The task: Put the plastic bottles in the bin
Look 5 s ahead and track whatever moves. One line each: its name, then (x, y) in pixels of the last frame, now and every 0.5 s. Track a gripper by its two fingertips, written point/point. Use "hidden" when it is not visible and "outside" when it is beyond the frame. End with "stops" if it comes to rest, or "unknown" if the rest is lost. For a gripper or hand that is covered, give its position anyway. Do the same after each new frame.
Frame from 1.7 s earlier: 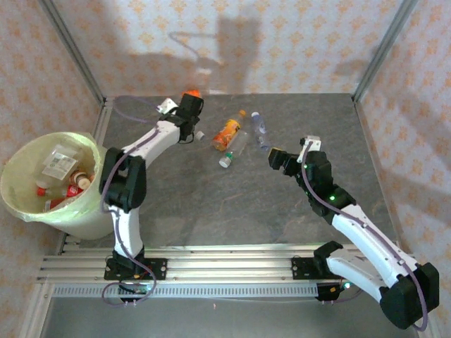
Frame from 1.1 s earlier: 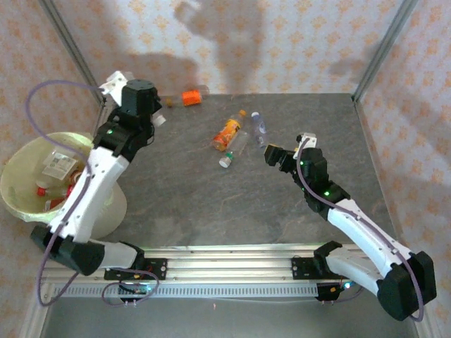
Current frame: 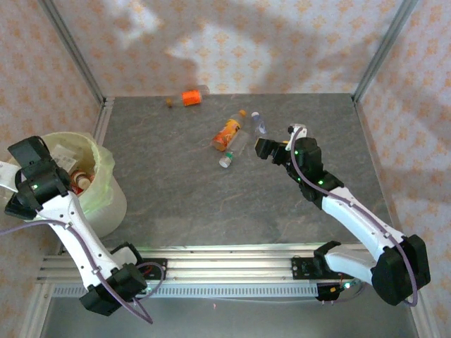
small bluish water bottle: (260, 132) (260, 132) (260, 132) (260, 132) (261, 132) (265, 131) (258, 118) (222, 123) (209, 128) (206, 129) (175, 123)
left gripper: (10, 210)/(28, 215) (55, 160)/(73, 167) (104, 120)/(120, 129) (163, 120)/(174, 132) (163, 121)/(173, 133) (169, 121)/(179, 133) (185, 119)/(194, 131) (208, 116)/(214, 128) (215, 117)/(219, 130) (211, 117)/(216, 129) (178, 107)/(185, 124)
right gripper: (259, 139)/(257, 155) (259, 134)/(256, 149) (258, 130)/(256, 144) (257, 128)/(258, 141) (255, 138)/(265, 139) (260, 144)/(272, 143) (253, 140)/(263, 142) (222, 149)/(231, 154) (211, 155)/(220, 159) (211, 152)/(219, 160) (226, 143)/(229, 158)

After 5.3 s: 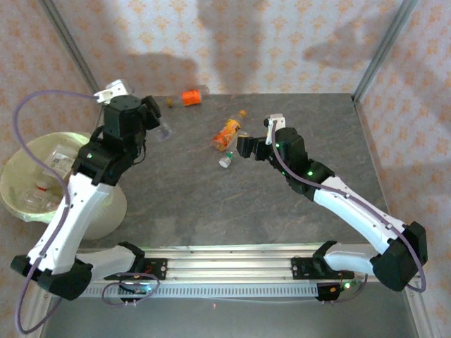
small bluish water bottle: (147, 116) (62, 136) (52, 153) (68, 170) (70, 185) (68, 188) stops
clear bottle with green neck label: (235, 147) (235, 147) (235, 147) (235, 147) (235, 147) (235, 147) (235, 147) (235, 147) (235, 147) (239, 149) (246, 152)
left gripper: (149, 99)/(158, 120) (59, 143)/(72, 129) (37, 153)/(56, 141) (46, 140)/(66, 145) (45, 127)/(67, 137) (64, 111)/(86, 120) (134, 98)/(148, 110) (190, 102)/(198, 117) (200, 116)/(205, 132) (199, 122)/(204, 138) (200, 127)/(205, 142)
right gripper: (240, 137)/(240, 154) (246, 134)/(245, 151) (244, 136)/(244, 152) (240, 135)/(240, 151) (239, 132)/(239, 148) (243, 128)/(241, 144) (253, 124)/(250, 139) (252, 127)/(248, 141) (234, 133)/(241, 144) (232, 138)/(243, 147) (238, 146)/(250, 152)

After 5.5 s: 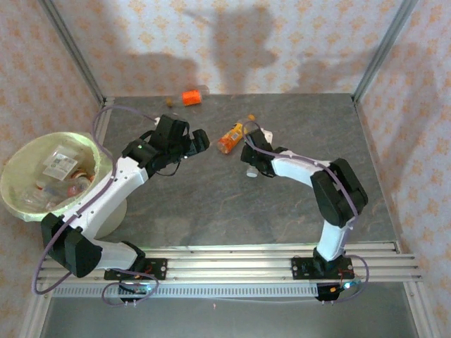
clear bottle with green neck label: (252, 156) (246, 144) (234, 134) (223, 132) (211, 137) (207, 139) (137, 123) hidden hidden hidden hidden
left gripper: (202, 131)/(206, 146) (204, 130)/(208, 145) (209, 133)/(212, 148) (213, 130)/(215, 145) (212, 118)/(216, 133) (208, 117)/(212, 131) (142, 106)/(149, 127) (84, 135)/(98, 140) (27, 166)/(48, 155) (56, 146)/(74, 143) (108, 114)/(120, 124)
right gripper: (244, 154)/(256, 157) (236, 144)/(246, 150) (227, 134)/(233, 142) (216, 133)/(221, 142) (200, 143)/(207, 151) (193, 145)/(200, 159) (211, 140)/(214, 157) (216, 138)/(218, 154) (220, 136)/(222, 152) (224, 134)/(225, 150) (228, 132)/(228, 148)

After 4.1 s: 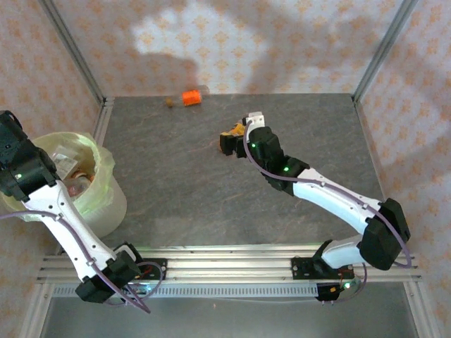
clear bottle with green neck label: hidden hidden hidden (32, 166) (32, 166) (32, 166) (32, 166) (32, 166) (32, 166) (32, 167) (39, 175)
juice bottle with yellow-orange label: (235, 134) (235, 134) (235, 134) (235, 134) (235, 134) (235, 134) (232, 135) (193, 97) (100, 99) (47, 139) (63, 158)
left gripper: (16, 173)/(38, 158) (67, 140)/(83, 139) (118, 107)/(129, 120) (169, 88)/(175, 108) (222, 97)/(229, 114) (230, 122)/(244, 136) (228, 135)/(243, 143) (189, 109)/(206, 109) (103, 122)/(125, 111) (44, 164)/(64, 142) (37, 176)/(87, 139)
right gripper: (221, 135)/(223, 151) (225, 133)/(226, 149) (229, 131)/(229, 148) (240, 131)/(238, 147) (265, 134)/(261, 151) (274, 140)/(270, 157) (278, 143)/(273, 160) (275, 142)/(271, 159) (271, 141)/(266, 158) (263, 141)/(260, 157) (261, 139)/(257, 156)

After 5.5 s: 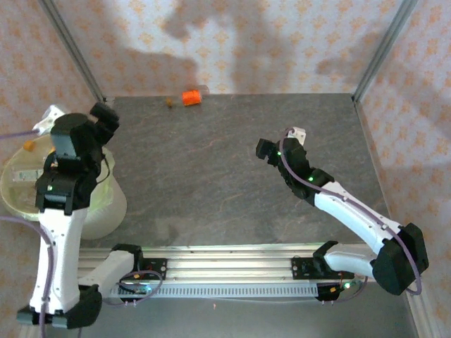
clear bottle with bright orange label: (189, 98) hidden hidden (189, 98) (190, 98) (191, 104) (192, 112) (192, 119) (194, 126) (190, 124) (136, 99)
left gripper: (96, 106)/(116, 120) (199, 80)/(209, 96) (201, 81)/(209, 95) (199, 82)/(204, 96) (200, 82)/(202, 95) (205, 94)/(204, 106) (210, 94)/(208, 107) (205, 105)/(201, 117) (200, 130)/(199, 138) (184, 134)/(194, 138) (134, 120)/(151, 116)
right gripper: (261, 139)/(257, 156) (265, 137)/(261, 153) (268, 136)/(263, 152) (260, 138)/(256, 154) (251, 139)/(248, 155) (245, 137)/(242, 152) (245, 137)/(242, 152) (245, 137)/(242, 152) (245, 137)/(243, 152) (247, 135)/(244, 150) (251, 134)/(248, 150)

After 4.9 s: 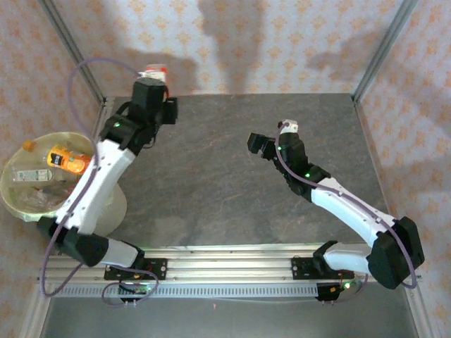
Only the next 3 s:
clear bottle with bright orange label: (158, 92) (48, 127) hidden hidden (56, 193) stops
left gripper: (156, 113)/(173, 112) (42, 147)/(62, 132) (31, 179)/(59, 160) (61, 162)/(88, 155) (119, 121)/(134, 132) (142, 138)/(150, 151) (164, 155)/(166, 169)
right gripper: (252, 134)/(249, 149) (250, 136)/(247, 152) (249, 135)/(246, 151) (260, 131)/(256, 147) (279, 130)/(274, 146) (291, 142)/(286, 158) (303, 155)/(298, 169)

